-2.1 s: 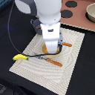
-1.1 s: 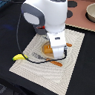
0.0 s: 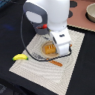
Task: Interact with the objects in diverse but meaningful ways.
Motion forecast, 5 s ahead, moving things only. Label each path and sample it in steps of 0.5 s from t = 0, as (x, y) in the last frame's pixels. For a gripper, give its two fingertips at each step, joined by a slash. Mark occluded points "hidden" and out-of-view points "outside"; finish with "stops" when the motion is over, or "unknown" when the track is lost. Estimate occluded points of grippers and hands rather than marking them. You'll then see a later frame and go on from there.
toy bread loaf: (52, 49) (58, 41) (62, 33) (66, 25) (64, 28) (64, 33) (64, 34) stops
gripper: (57, 50)/(54, 44) (65, 43)/(61, 37) (72, 30)/(66, 25) (75, 23)/(68, 19) (71, 28)/(64, 25) (71, 28)/(64, 25) (81, 15)/(68, 12) (82, 13)/(67, 9) (74, 20)/(62, 13) (65, 24)/(56, 16) (58, 26)/(50, 17)

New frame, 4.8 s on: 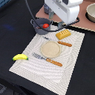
gripper: (60, 25)/(52, 17) (54, 28)/(48, 19) (50, 30)/(47, 21) (48, 28)/(49, 20) (45, 26)/(45, 18) (43, 28)/(44, 20) (41, 31)/(42, 23) (40, 33)/(41, 24) (40, 33)/(41, 24) (40, 33)/(41, 25) (40, 31)/(41, 27)

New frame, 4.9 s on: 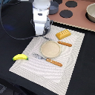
gray two-handled pot: (42, 26) (42, 26) (42, 26) (42, 26) (42, 25) (42, 23) (42, 21) (47, 19) (53, 17) (59, 15) (63, 10)
red toy tomato: hidden hidden hidden (46, 26) (46, 26) hidden hidden hidden hidden (58, 14) (59, 10)
gripper: (40, 31)/(41, 27) (40, 30)/(40, 29) (40, 30)/(40, 30) (40, 30)/(40, 30) (40, 29)/(40, 29) (41, 24)/(41, 24) (41, 22)/(41, 22) (47, 17)/(47, 17) (55, 14)/(55, 13) (59, 15)/(59, 15) (63, 9)/(63, 9)

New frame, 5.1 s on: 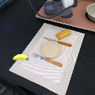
gray two-handled pot: (63, 9) (66, 4) (67, 4) (68, 4) (68, 6) (68, 8) (68, 10) stops
red toy tomato: (60, 9) (62, 4) (63, 3) (64, 4) (65, 6) (65, 9) (65, 10) stops
gripper: (64, 7)/(64, 7) (68, 2)/(68, 2) (69, 0)/(69, 0) (70, 2)/(70, 2) (71, 5)/(71, 5) (70, 8)/(70, 8) (70, 11)/(70, 11) (72, 13)/(70, 9) (76, 9)/(72, 2) outside (74, 6)/outside

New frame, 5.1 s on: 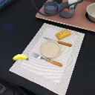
gripper: (73, 8)/(74, 1) (67, 18)/(69, 11) (59, 32)/(62, 23) (48, 45)/(53, 35) (36, 51)/(42, 41) (28, 54)/(35, 44) (26, 54)/(30, 42) (26, 56)/(27, 44) (22, 60)/(23, 48) (19, 62)/(20, 50) (18, 61)/(19, 52)

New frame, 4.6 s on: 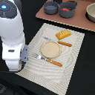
yellow toy banana: (20, 57) (21, 58) (22, 58) (25, 57) (33, 56) (42, 60) (48, 66) (50, 66) (50, 64) stops
gripper: (18, 62)/(20, 50) (18, 61)/(19, 54) (18, 60)/(19, 58) (21, 58)/(21, 55) (29, 56)/(30, 53) (39, 60)/(39, 57) (45, 65)/(45, 62) (45, 69)/(46, 60) (43, 68)/(45, 52) (43, 57)/(44, 40) (48, 48)/(47, 32)

